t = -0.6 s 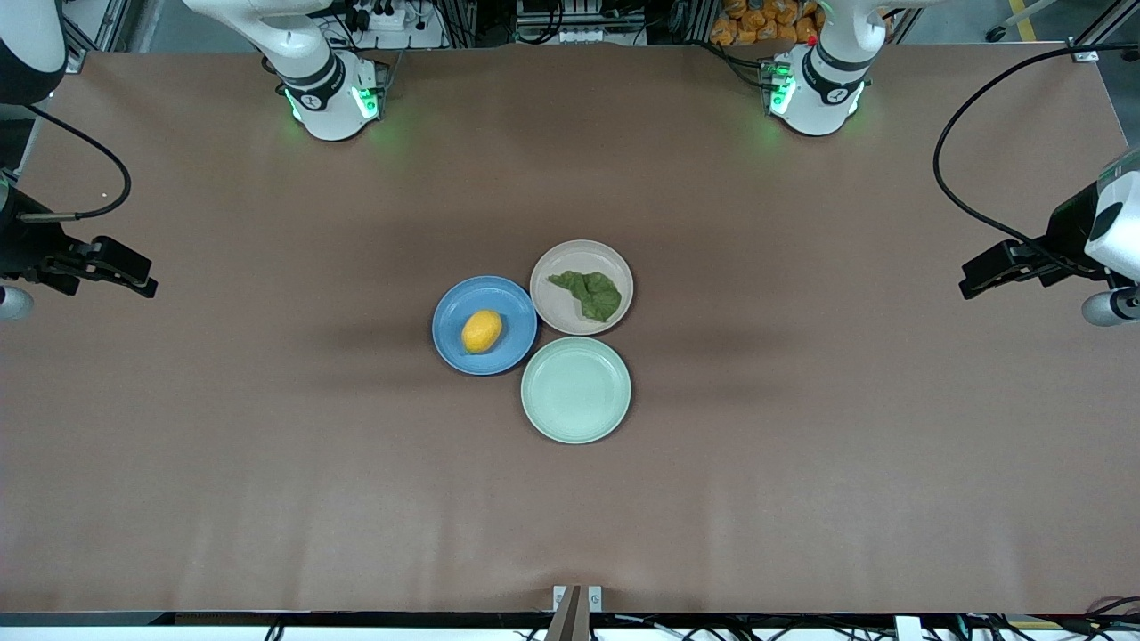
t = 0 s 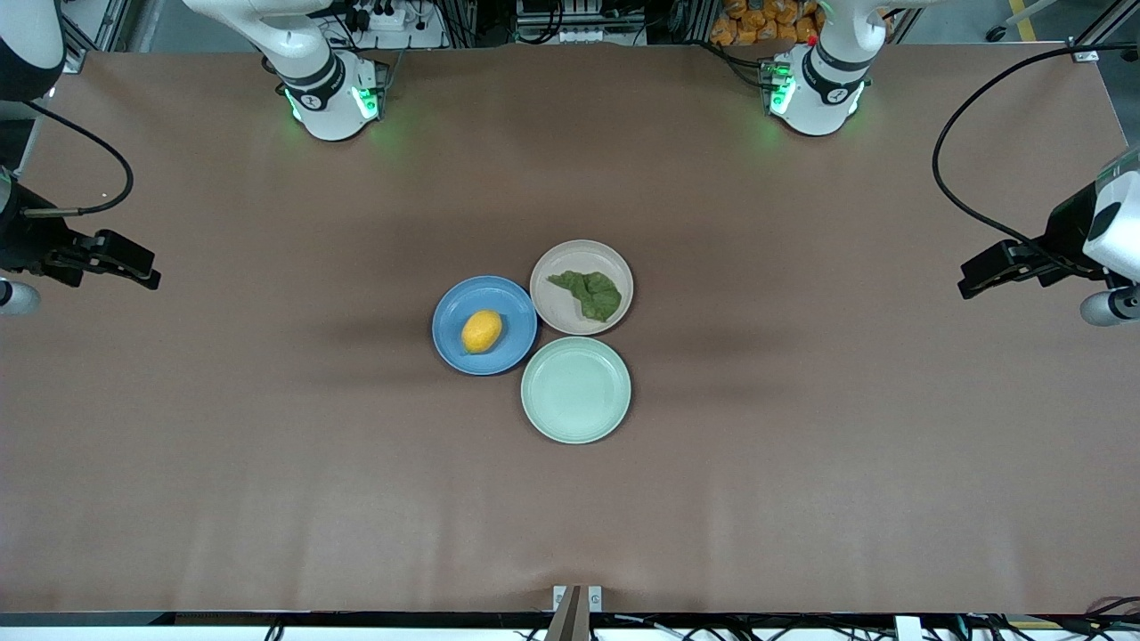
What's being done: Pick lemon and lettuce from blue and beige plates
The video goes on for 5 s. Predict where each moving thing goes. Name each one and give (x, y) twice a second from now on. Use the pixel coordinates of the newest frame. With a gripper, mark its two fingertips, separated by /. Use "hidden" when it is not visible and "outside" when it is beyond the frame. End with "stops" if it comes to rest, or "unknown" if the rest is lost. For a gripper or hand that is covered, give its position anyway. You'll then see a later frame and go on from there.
yellow lemon: (481, 331) (481, 331) (481, 331) (481, 331) (481, 331) (481, 331) (481, 331) (481, 331) (456, 336) (432, 340) (328, 358)
green lettuce leaf: (590, 294) (590, 294) (590, 294) (590, 294) (590, 294) (590, 294) hidden (590, 294) (594, 296) (598, 297) (668, 313)
robot's left gripper: (965, 293)/(1036, 281) (917, 286)/(986, 279) (789, 280)/(852, 283) (667, 264)/(726, 268) (604, 282)/(655, 286) (566, 288)/(613, 289) (560, 288)/(605, 288) (564, 291)/(604, 289) (579, 293)/(588, 293) (600, 299)/(601, 299) (676, 316)/(677, 316)
robot's right gripper: (84, 280)/(155, 282) (84, 279)/(156, 281) (106, 279)/(176, 280) (181, 293)/(247, 293) (305, 313)/(361, 320) (385, 323)/(432, 338) (441, 319)/(483, 337) (457, 321)/(495, 339) (467, 326)/(494, 338) (425, 331)/(455, 341) (308, 350)/(343, 355)

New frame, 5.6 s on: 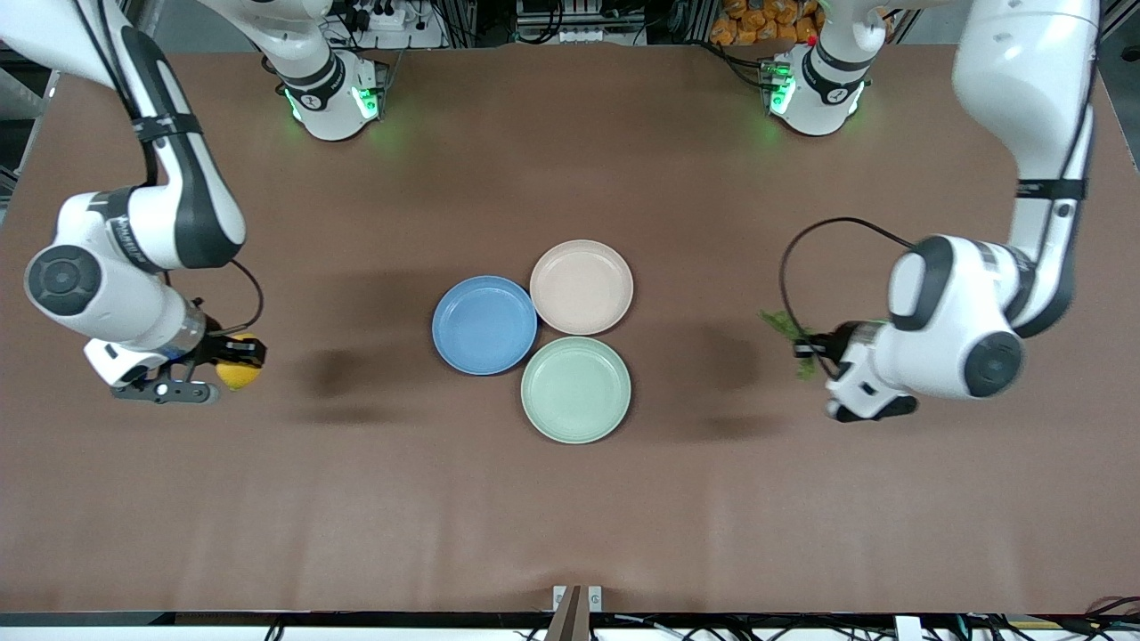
yellow lemon: (239, 367) (242, 371) (270, 375) (277, 374) stops
green lettuce leaf: (798, 342) (820, 355) (816, 368) stops
robot's left gripper: (800, 341)/(801, 341) (847, 350)/(848, 350) (827, 358)/(861, 356) (858, 380)/(910, 377) (904, 374)/(964, 370) (919, 347)/(986, 346) (936, 315)/(1006, 314) (954, 284)/(1028, 283) (961, 268)/(1035, 266) (986, 267)/(1060, 261) (986, 266)/(1059, 261)
robot's right gripper: (222, 360)/(258, 362) (220, 374)/(254, 373) (253, 375)/(284, 374) (255, 375)/(295, 373) (209, 368)/(264, 366) (158, 333)/(220, 334) (94, 300)/(166, 302) (68, 282)/(142, 285) (58, 261)/(133, 264) (55, 247)/(130, 250) (66, 253)/(139, 257)

